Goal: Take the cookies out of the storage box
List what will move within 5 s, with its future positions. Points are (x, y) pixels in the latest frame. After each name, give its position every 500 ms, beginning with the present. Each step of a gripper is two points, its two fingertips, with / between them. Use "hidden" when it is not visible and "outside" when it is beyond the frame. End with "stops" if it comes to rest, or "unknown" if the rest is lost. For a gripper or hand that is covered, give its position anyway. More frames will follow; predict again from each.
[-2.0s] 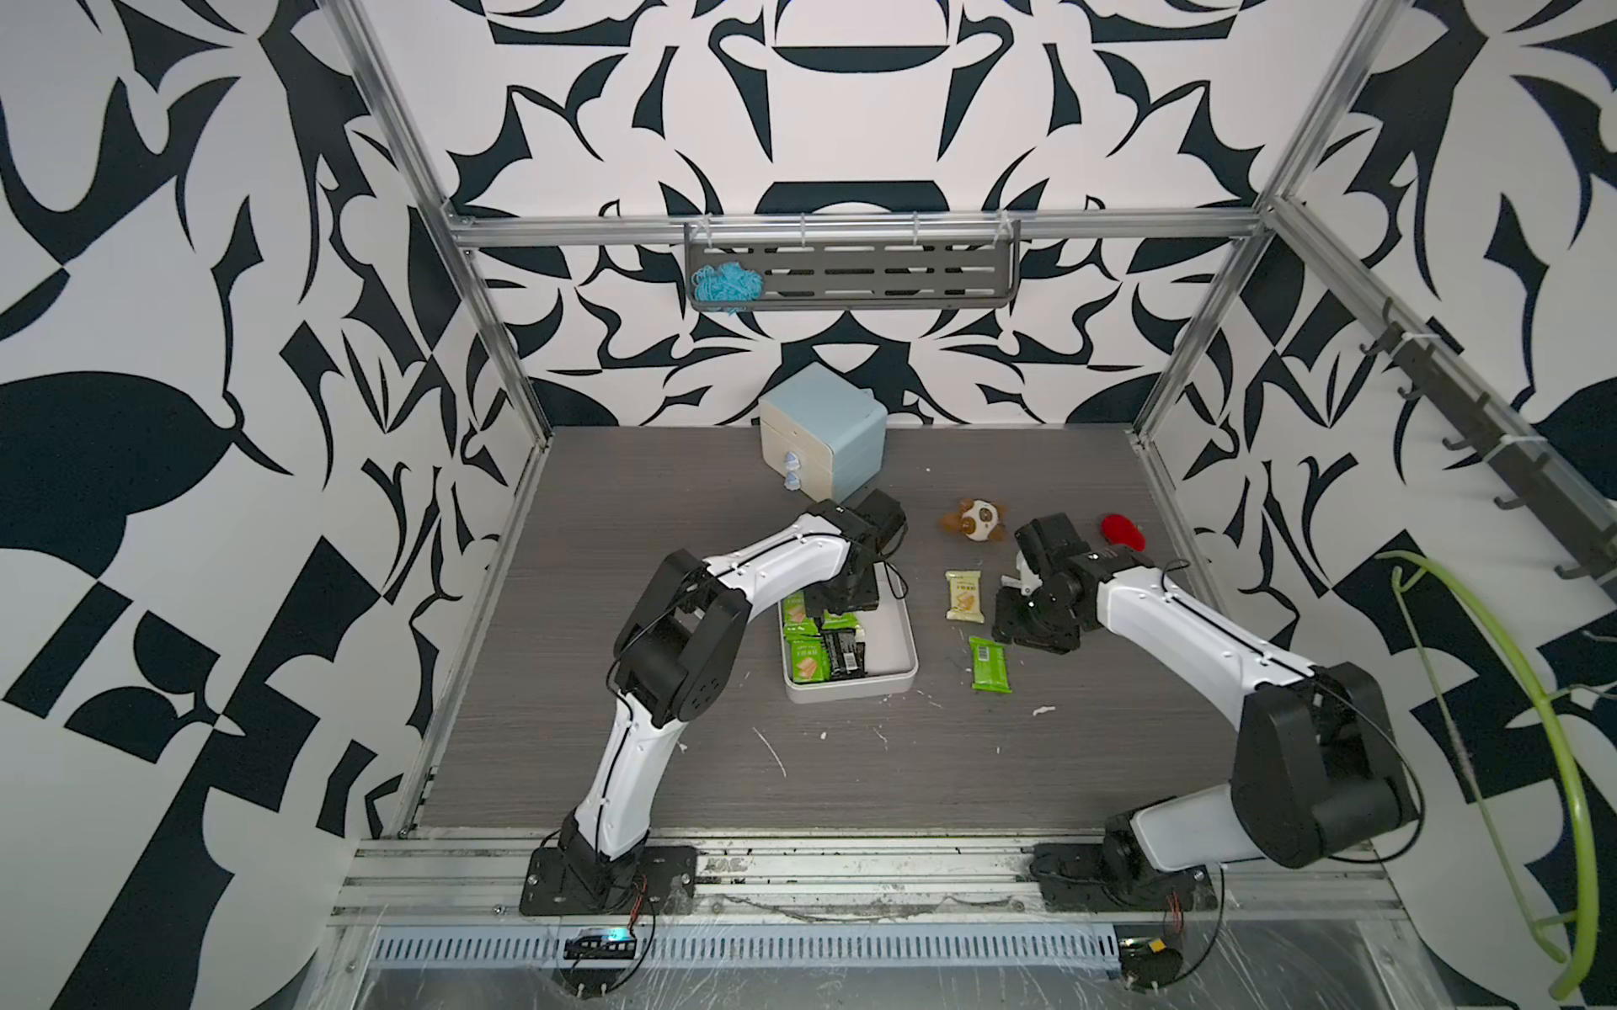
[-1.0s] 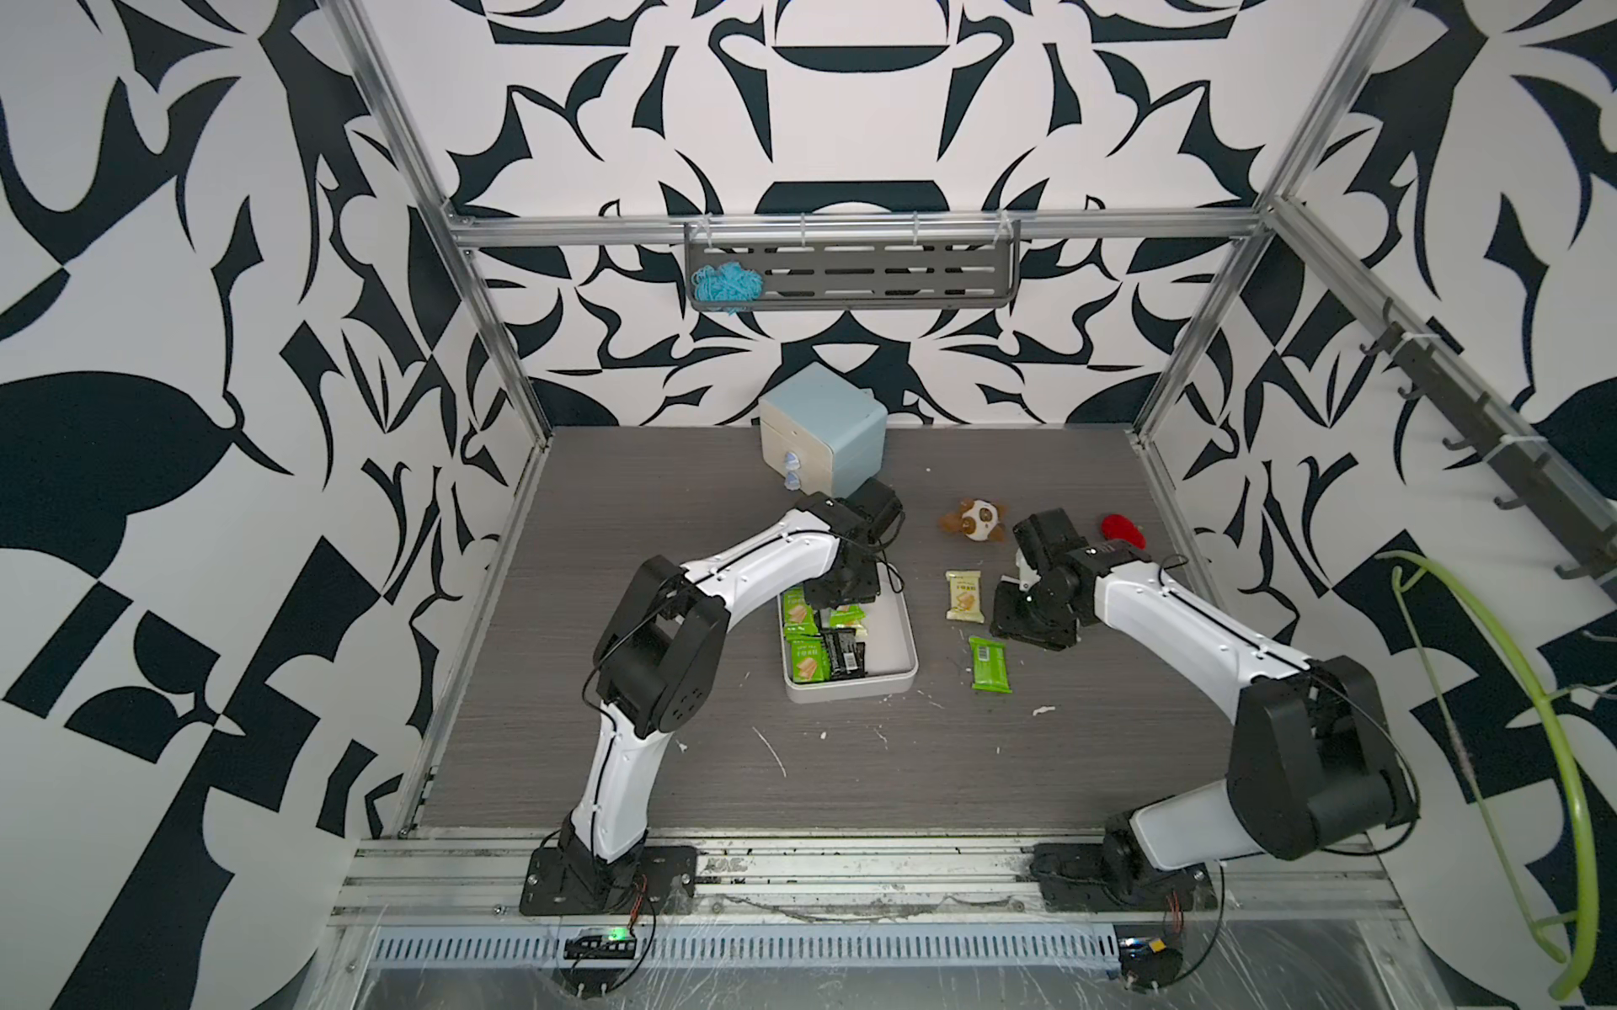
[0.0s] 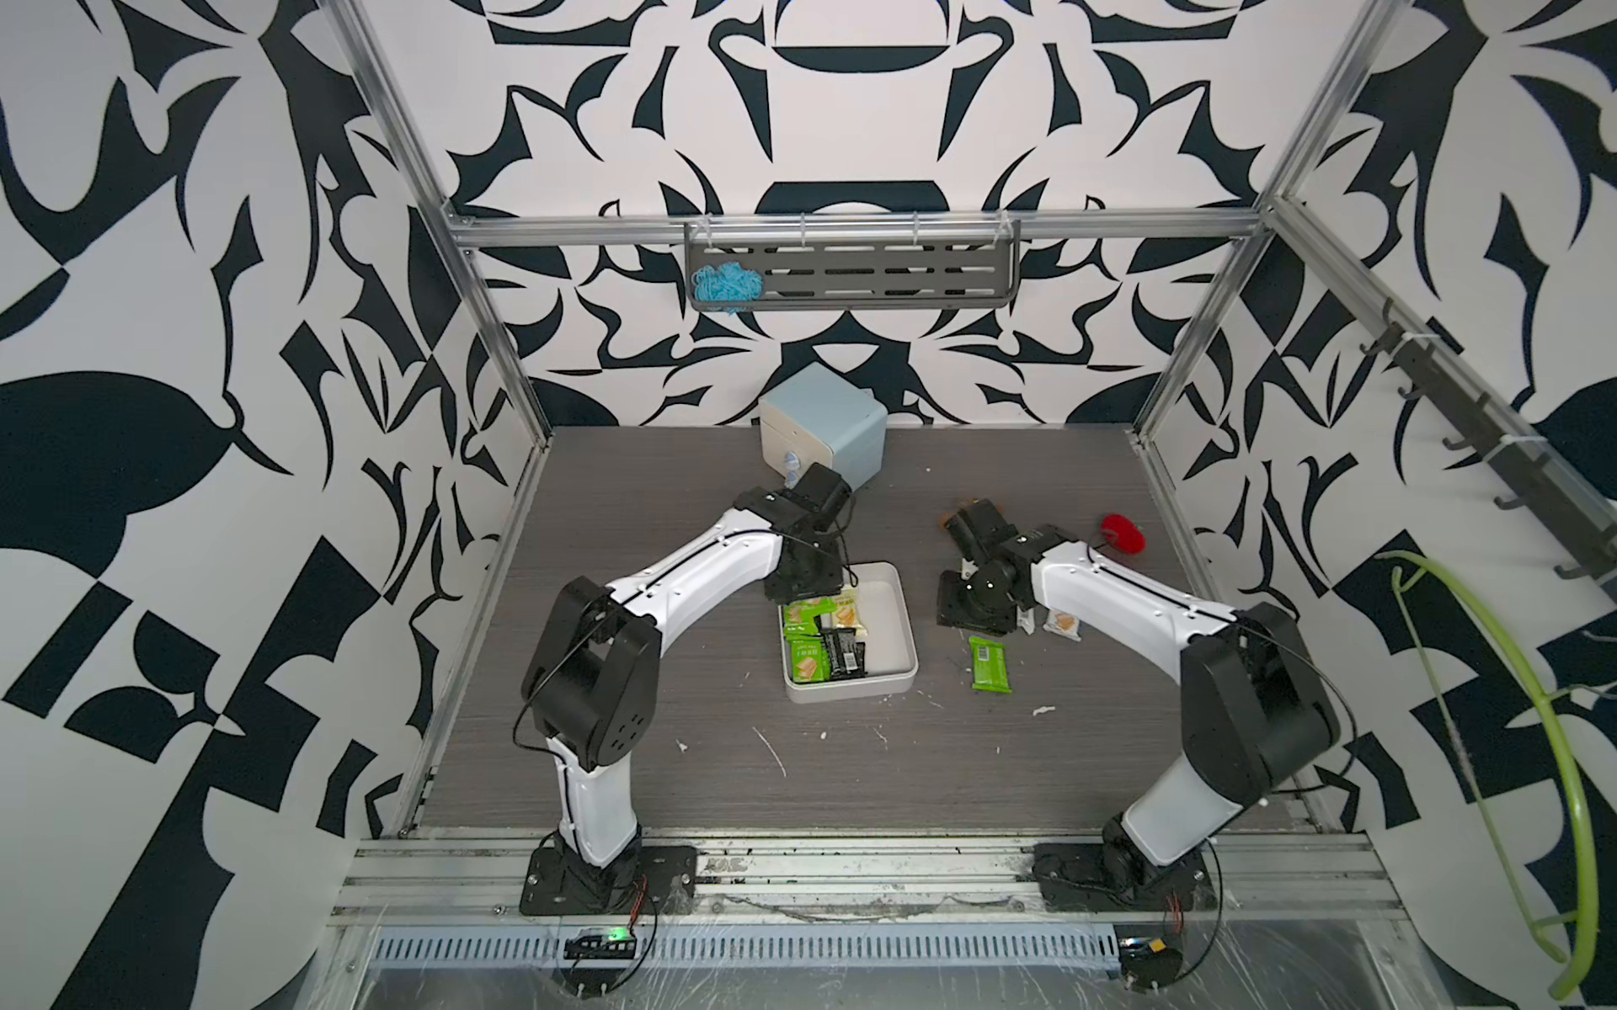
green cookie packet: (819, 601) (730, 586) (714, 586) (713, 585) hidden (710, 576) stops
robot's left gripper: (801, 592)/(829, 587) (701, 575)/(728, 566) (698, 580)/(724, 572) (693, 582)/(731, 570) (756, 565)/(799, 554) (817, 583)/(861, 574) (822, 604)/(862, 595) (821, 612)/(861, 604) (825, 615)/(864, 608) (833, 613)/(859, 609) (840, 610)/(864, 605)
robot's right gripper: (939, 618)/(968, 624) (908, 590)/(935, 599) (911, 590)/(937, 598) (941, 591)/(969, 600) (959, 614)/(989, 622) (977, 622)/(1008, 631) (996, 627)/(1027, 637) stops

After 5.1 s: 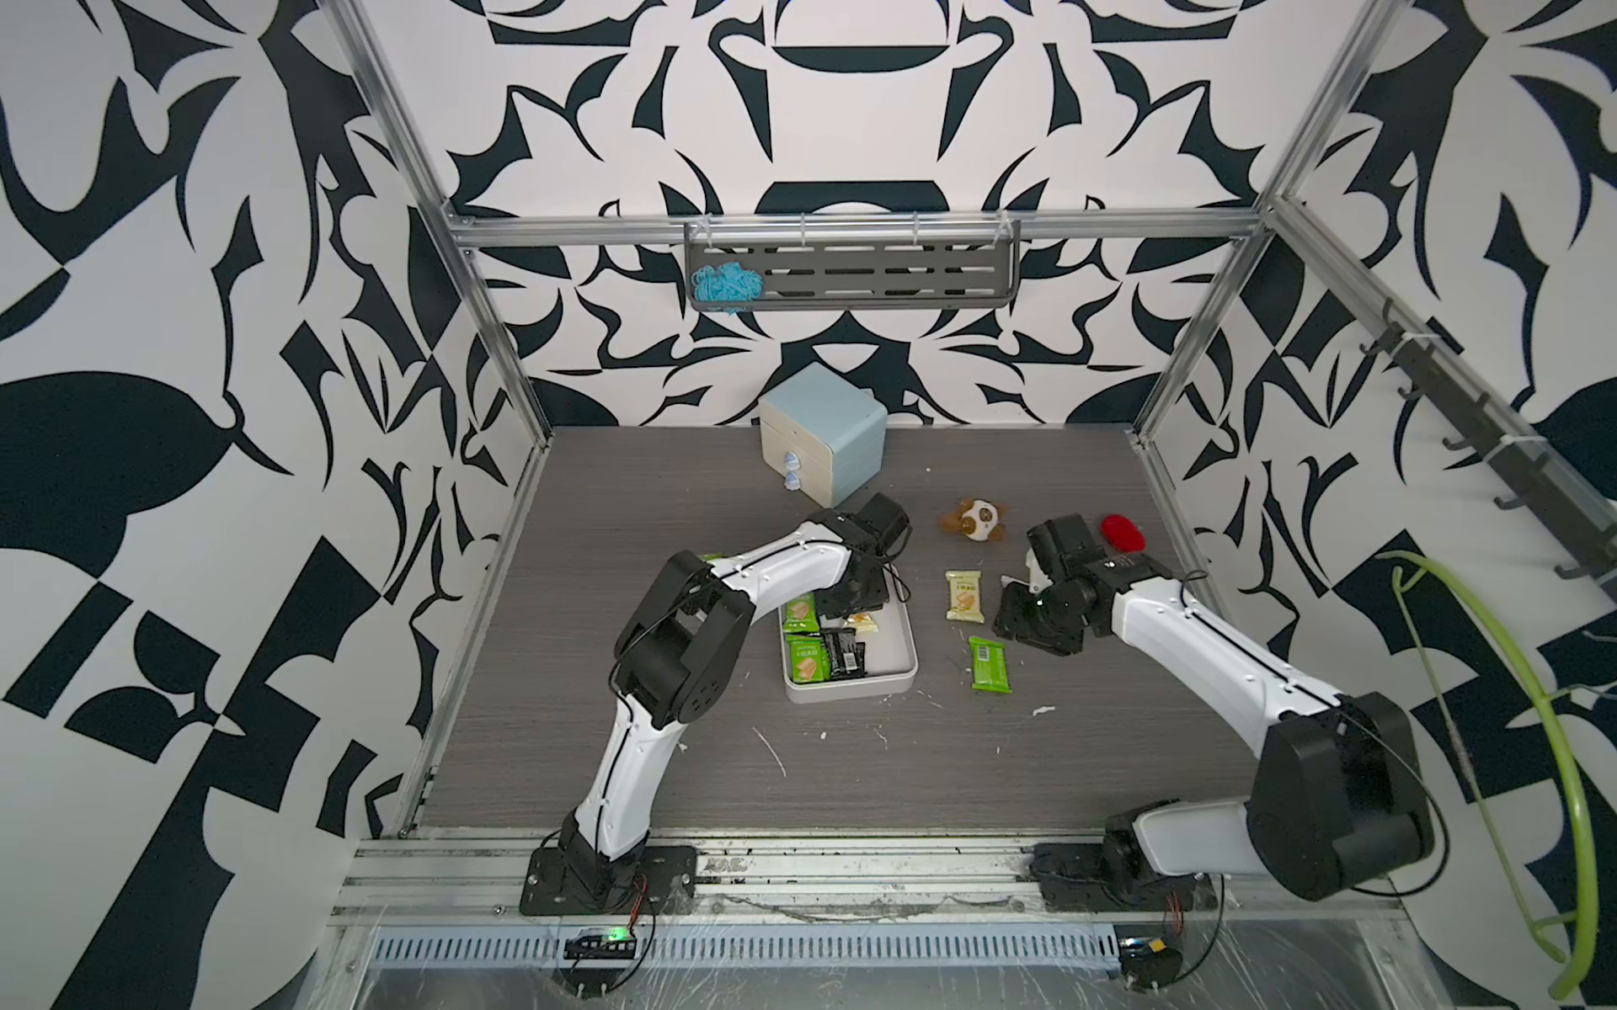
pale yellow cookie packet: (859, 616) (864, 615) (867, 617) (867, 621) (867, 621) (862, 617) (854, 609) (778, 624) (730, 649) stops
robot's left gripper: (842, 608)/(866, 604) (851, 599)/(875, 594) (846, 608)/(881, 602) (849, 609)/(878, 609) (848, 610)/(873, 610) (847, 602)/(871, 601) (840, 592)/(865, 590) (757, 608)/(783, 603) (712, 635)/(737, 627) (714, 641)/(751, 629) (729, 620)/(772, 606)
robot's right gripper: (994, 627)/(1025, 637) (993, 617)/(1024, 627) (993, 618)/(1024, 628) (993, 618)/(1023, 630) (996, 618)/(1027, 630) (990, 610)/(1021, 622) (979, 605)/(1010, 617) (941, 596)/(972, 604) (918, 585)/(947, 592) (922, 590)/(953, 596) (936, 601)/(967, 606)

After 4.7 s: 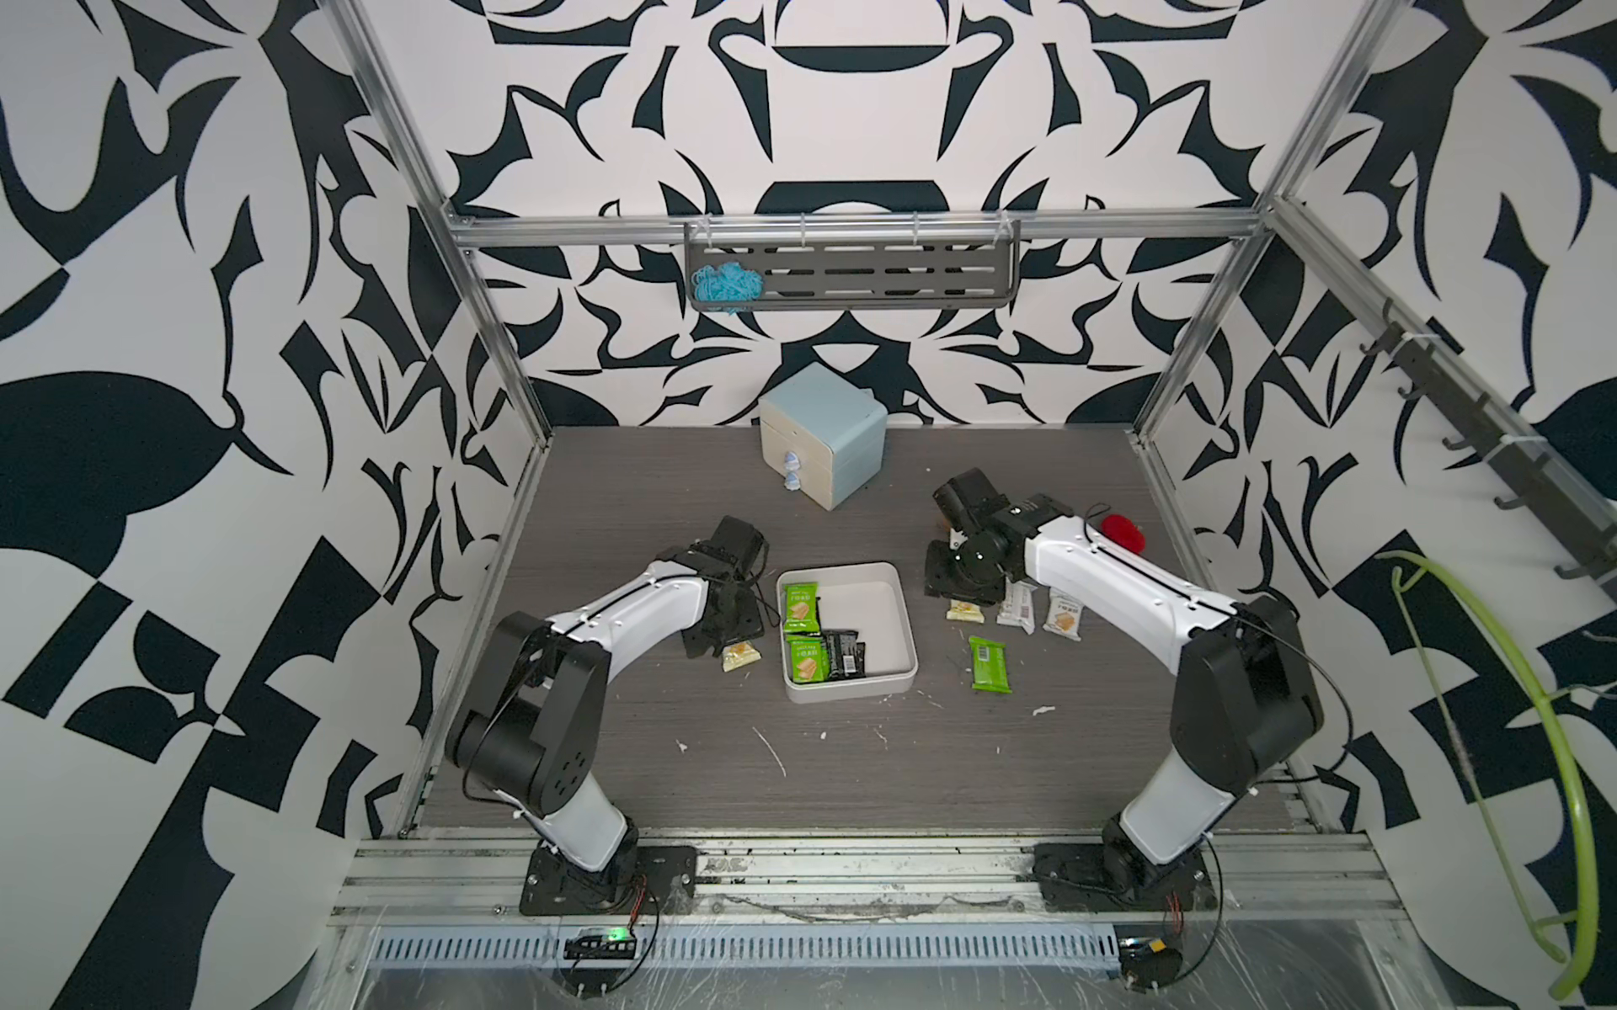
black cookie packet: (841, 651) (841, 651) (841, 651) (841, 651) (841, 659) (844, 662) (847, 658) (819, 632) (741, 648) (690, 667) (694, 660)
robot's left gripper: (708, 642)/(748, 630) (768, 616)/(812, 604) (814, 642)/(866, 634) (828, 657)/(873, 652) (823, 666)/(865, 662) (829, 666)/(862, 663) (838, 655)/(867, 653) (816, 619)/(845, 614) (714, 633)/(743, 621) (686, 664)/(714, 651) (678, 668)/(719, 651)
robot's right gripper: (925, 588)/(955, 594) (943, 610)/(974, 616) (956, 620)/(988, 627) (965, 618)/(997, 624) (970, 616)/(1002, 623) (970, 620)/(1002, 626) (970, 621)/(1002, 627) (963, 615)/(994, 622) (931, 600)/(961, 608) stops

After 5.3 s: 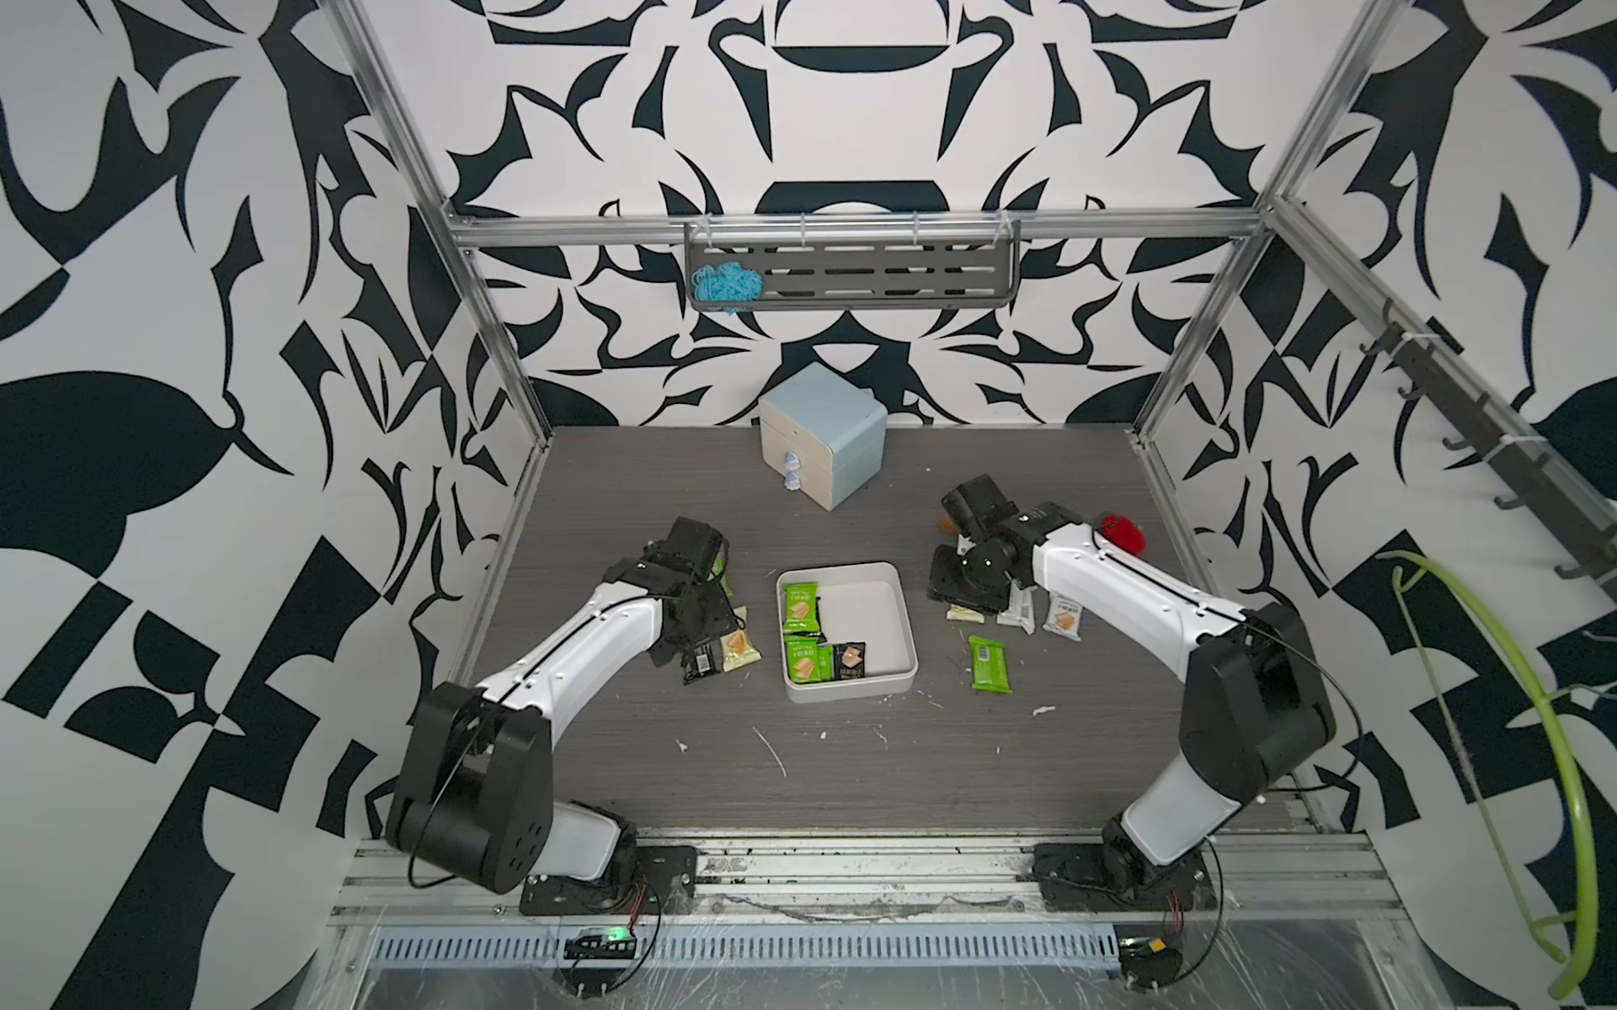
black cookie packet: (849, 659) (849, 659) (849, 659) (850, 657) (852, 652) (854, 647) (854, 648) (853, 634) (852, 616) (740, 583) (686, 604)
robot's left gripper: (677, 645)/(722, 625) (761, 622)/(808, 605) (828, 658)/(874, 647) (849, 673)/(887, 665) (856, 642)/(894, 634) (839, 635)/(883, 629) (834, 645)/(875, 642) (841, 645)/(868, 642) (837, 610)/(864, 605) (727, 580)/(753, 570) (669, 603)/(694, 592)
robot's right gripper: (929, 593)/(958, 601) (933, 596)/(964, 605) (957, 607)/(986, 615) (973, 610)/(996, 617) (981, 616)/(1005, 621) (982, 620)/(1005, 626) (982, 620)/(1006, 626) (983, 619)/(1008, 625) (980, 612)/(1004, 619) (920, 578)/(943, 584) (908, 570)/(931, 575)

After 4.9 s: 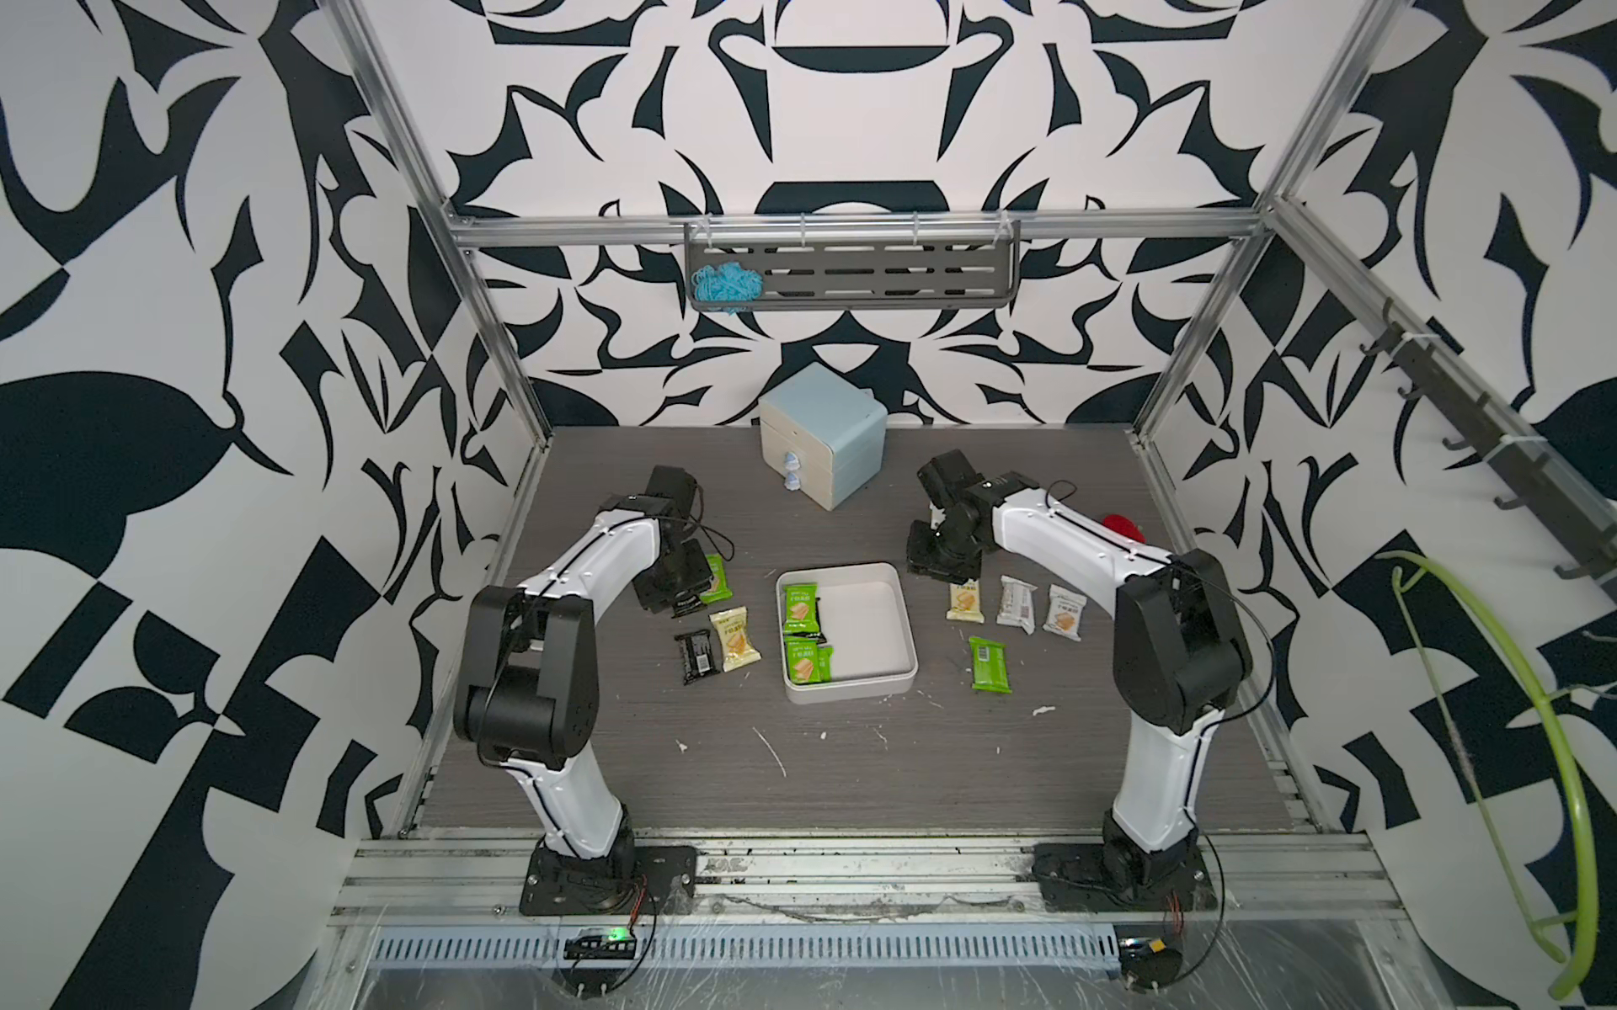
robot's left gripper: (673, 603)/(698, 591) (666, 607)/(692, 597) (662, 596)/(701, 579) (744, 588)/(786, 575) (790, 586)/(834, 579) (792, 589)/(835, 586) (787, 597)/(829, 595) (782, 604)/(824, 602) (789, 607)/(826, 604) stops
robot's right gripper: (908, 569)/(931, 575) (911, 571)/(934, 577) (933, 582)/(959, 589) (949, 608)/(975, 615) (961, 619)/(988, 626) (972, 614)/(998, 622) stops

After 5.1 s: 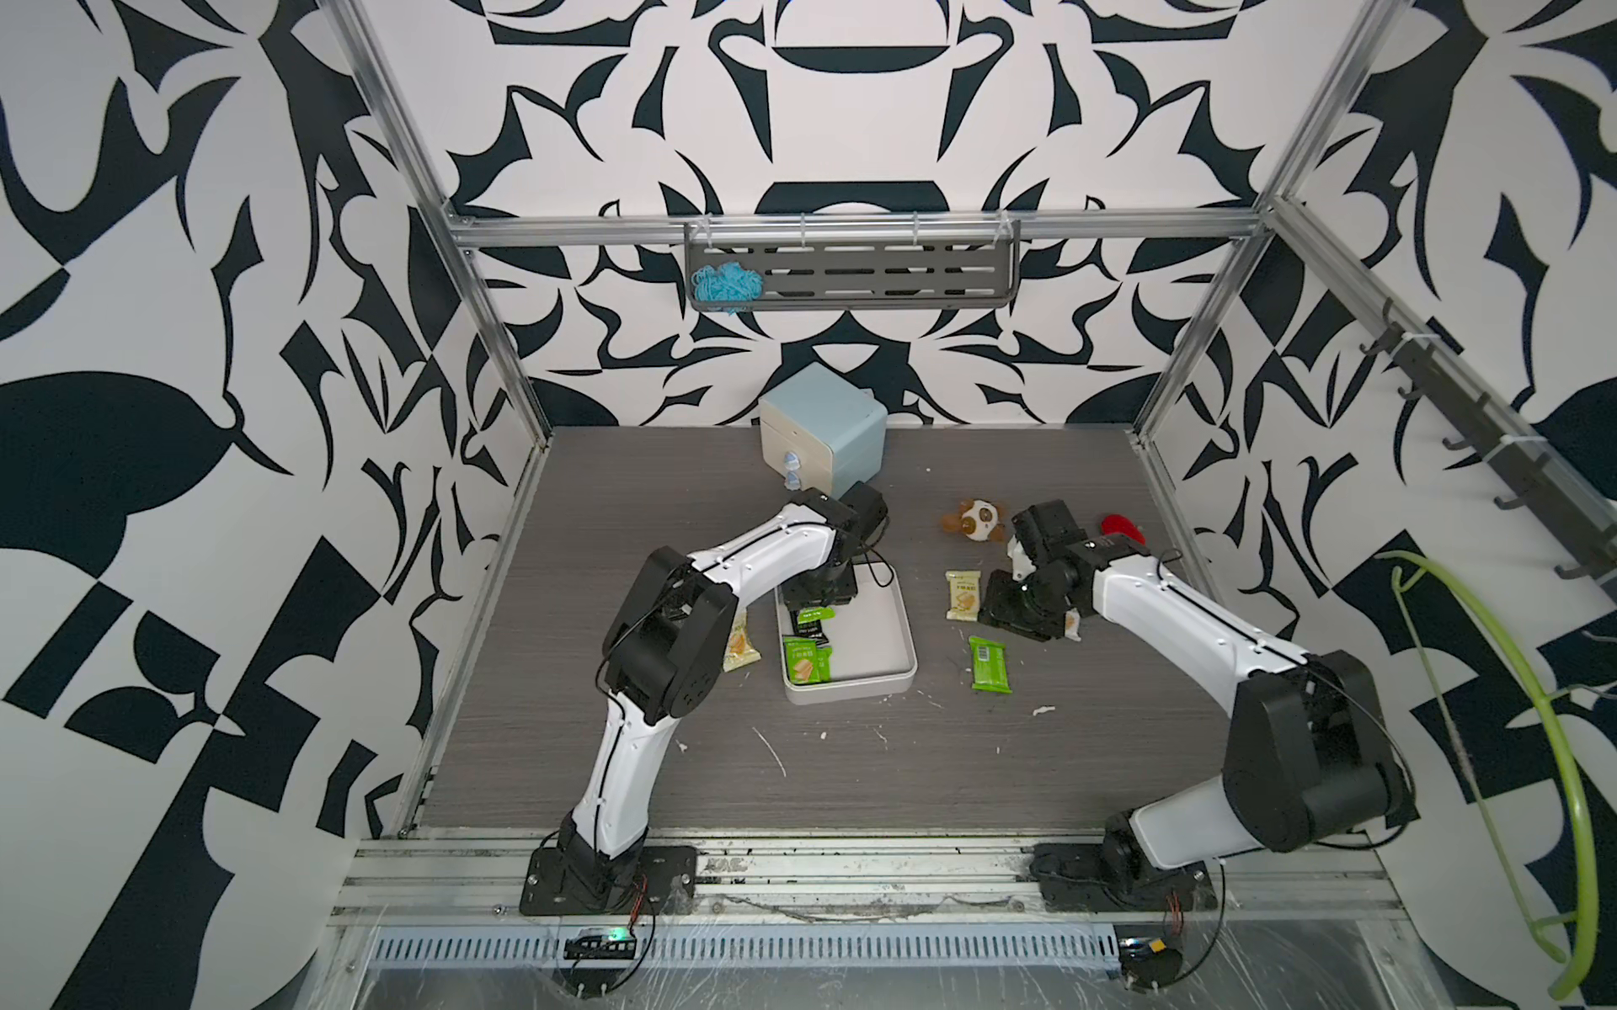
green cookie packet: (816, 611) (826, 603) (781, 550) (758, 543) stops
robot's left gripper: (798, 602)/(826, 599) (809, 593)/(838, 589) (763, 543)/(793, 536) (744, 540)/(770, 534) (742, 549)/(775, 542) (748, 553)/(788, 542) (809, 595)/(853, 587) (798, 623)/(841, 616) (788, 623)/(830, 614) (788, 632)/(828, 623) (806, 623)/(832, 617)
robot's right gripper: (979, 618)/(1005, 626) (978, 616)/(1003, 625) (971, 600)/(995, 610) (965, 586)/(989, 597) (967, 582)/(990, 594) (968, 582)/(993, 594) (970, 601)/(995, 611) (972, 610)/(998, 618) stops

